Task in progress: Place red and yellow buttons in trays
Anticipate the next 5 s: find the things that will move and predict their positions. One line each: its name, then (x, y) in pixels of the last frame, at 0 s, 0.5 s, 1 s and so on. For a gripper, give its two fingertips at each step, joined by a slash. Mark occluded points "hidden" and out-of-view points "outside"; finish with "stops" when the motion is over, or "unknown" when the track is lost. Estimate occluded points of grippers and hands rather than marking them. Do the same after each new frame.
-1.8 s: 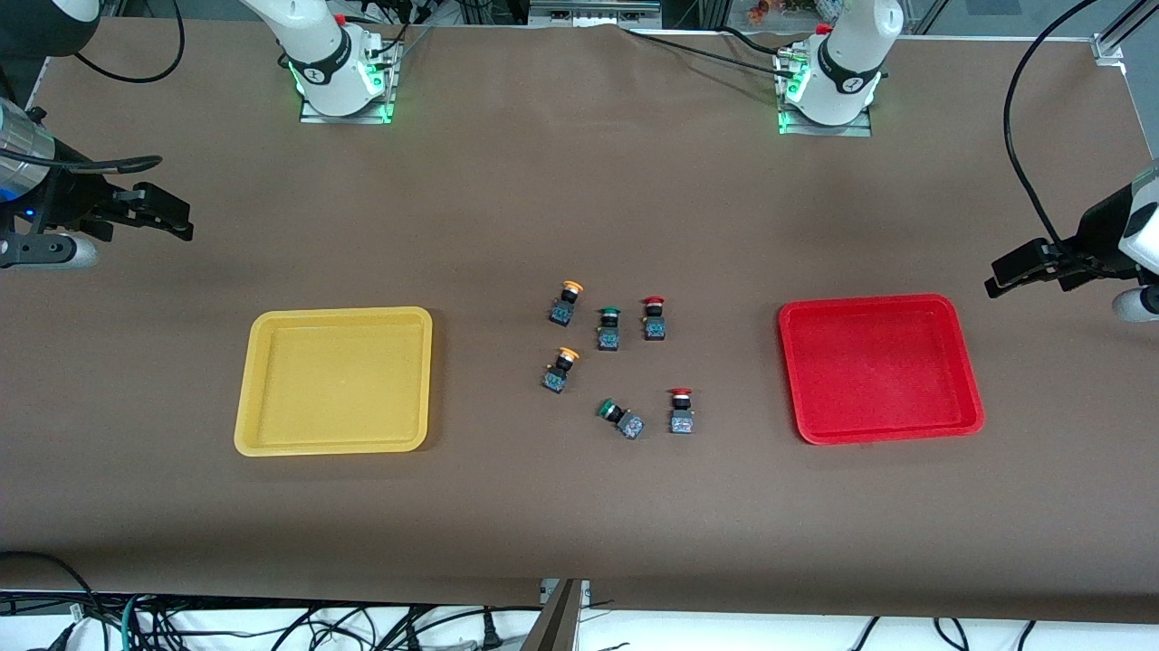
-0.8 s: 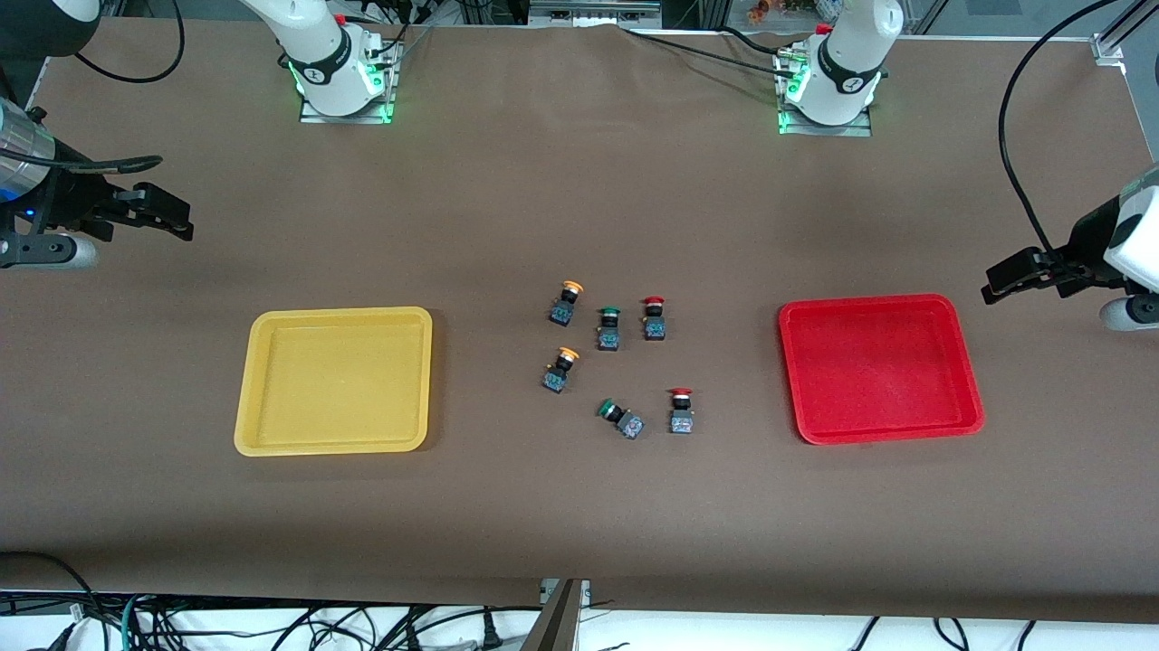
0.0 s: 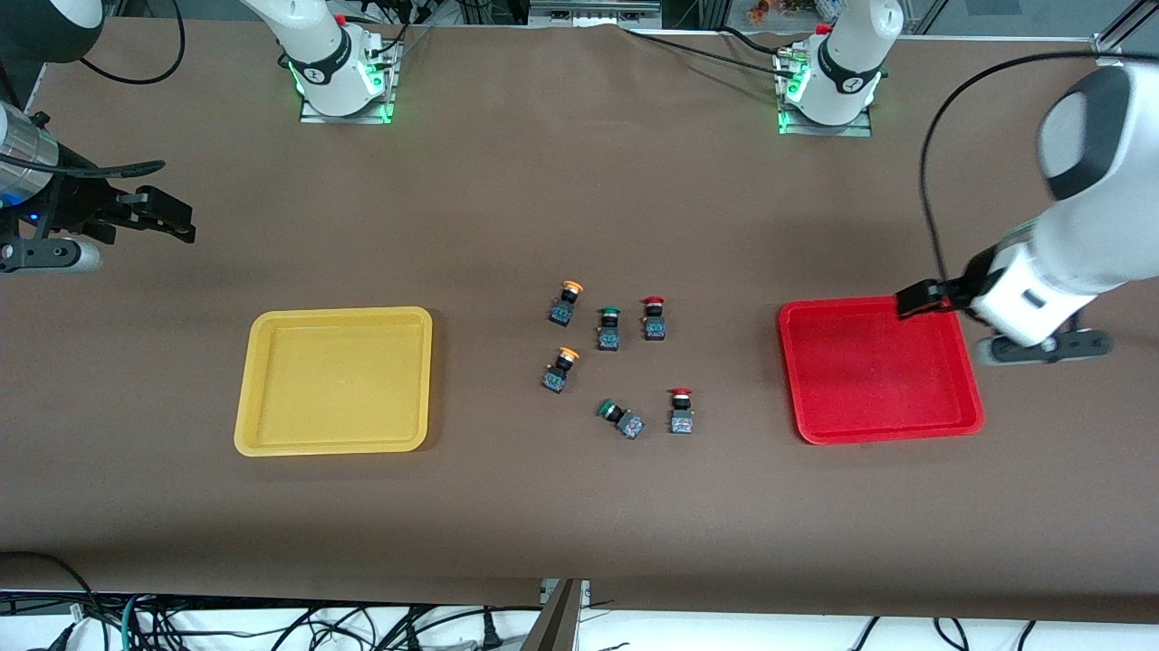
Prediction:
red push button: (681, 411) (681, 411) (681, 411) (681, 411) hidden hidden hidden (784, 369) (879, 355) (846, 363) (833, 365)
yellow push button: (565, 302) (565, 302) (565, 302) (565, 302) (565, 302) (565, 302) (565, 302) (567, 303) (570, 304) (530, 316) (427, 345)
robot's left gripper: (898, 314)/(962, 309) (827, 363)/(886, 360) (731, 388)/(785, 390) (680, 421)/(730, 425) (665, 426)/(712, 428) (666, 424)/(692, 426) (683, 418)/(704, 419) (762, 375)/(786, 378) (876, 365)/(899, 370) (822, 374)/(845, 379) (819, 372)/(869, 382)
robot's right gripper: (117, 238)/(189, 237) (123, 243)/(195, 240) (146, 266)/(214, 264) (190, 297)/(253, 300) (334, 322)/(388, 336) (442, 315)/(490, 333) (509, 313)/(551, 334) (539, 306)/(579, 326) (553, 310)/(576, 322) (530, 324)/(549, 331) (408, 362)/(429, 368)

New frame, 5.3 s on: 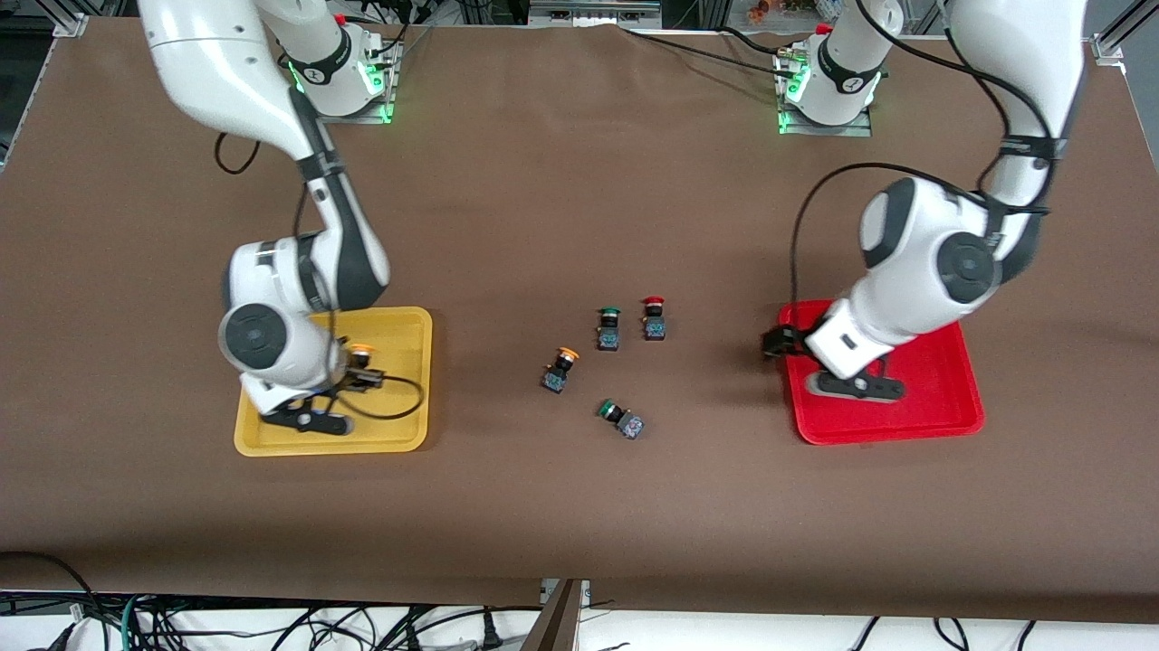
red push button: (654, 318) hidden hidden hidden hidden (763, 324) (899, 357) (875, 380) stops
yellow push button: (359, 365) (328, 373) (297, 381) (297, 383) hidden (297, 383) stops
yellow push button: (560, 369) (560, 369) (560, 369) (560, 369) (560, 369) (560, 369) (560, 369) (560, 369) (559, 369) (529, 374) (410, 379)
robot's left gripper: (769, 357)/(821, 363) (660, 336)/(708, 338) (641, 326)/(687, 327) (637, 322)/(674, 323) (652, 333)/(673, 333) (753, 332)/(776, 333) (889, 363)/(912, 364) (868, 381)/(896, 382) (896, 390)/(949, 390) (925, 348)/(980, 346) (983, 294)/(1048, 296)
robot's right gripper: (345, 379)/(367, 383) (279, 395)/(300, 398) (284, 393)/(305, 396) (268, 398)/(314, 403) (326, 396)/(374, 402) (433, 378)/(478, 393) (499, 374)/(542, 394) (532, 367)/(573, 388) (535, 373)/(567, 390) (520, 389)/(538, 399) (385, 395)/(406, 400)

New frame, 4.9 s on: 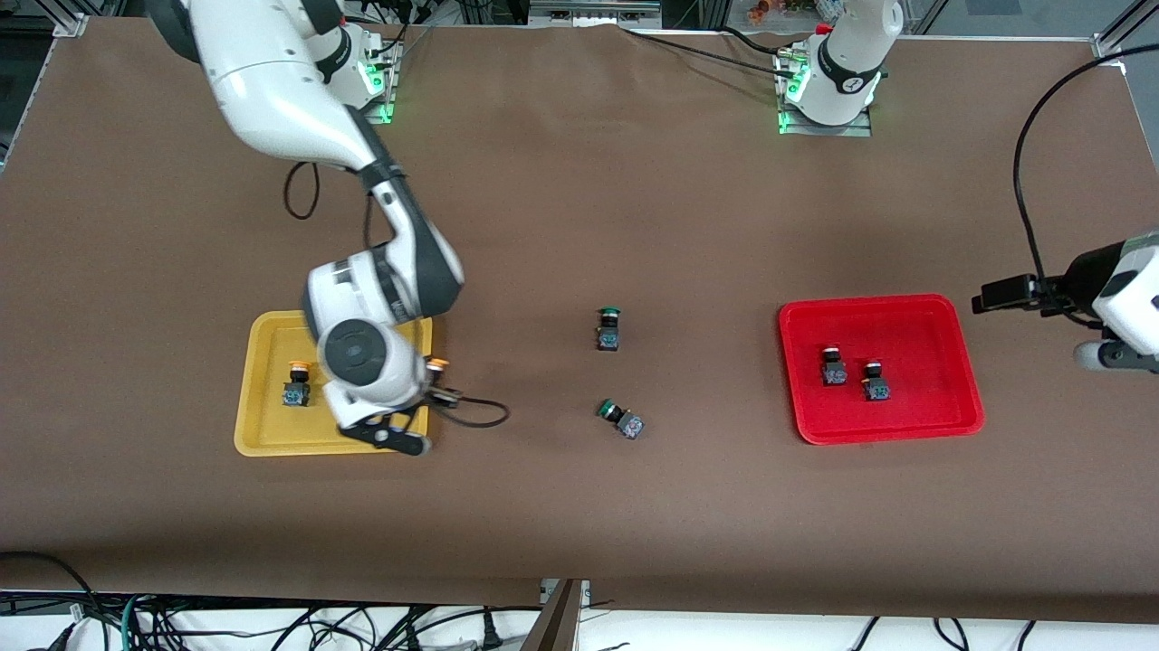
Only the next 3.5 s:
yellow push button: (431, 378) (357, 381) stops
robot's left gripper: (974, 307)/(1037, 310) (1005, 274)/(1079, 276) (1003, 236)/(1079, 236) (991, 234)/(1066, 234) (988, 231)/(1061, 230) (990, 240)/(1063, 239) stops
robot's right gripper: (418, 394)/(440, 401) (345, 397)/(366, 399) (334, 392)/(367, 395) (274, 386)/(330, 387) (191, 349)/(257, 344) (129, 299)/(204, 295) (113, 250)/(186, 244) (108, 213)/(181, 208)

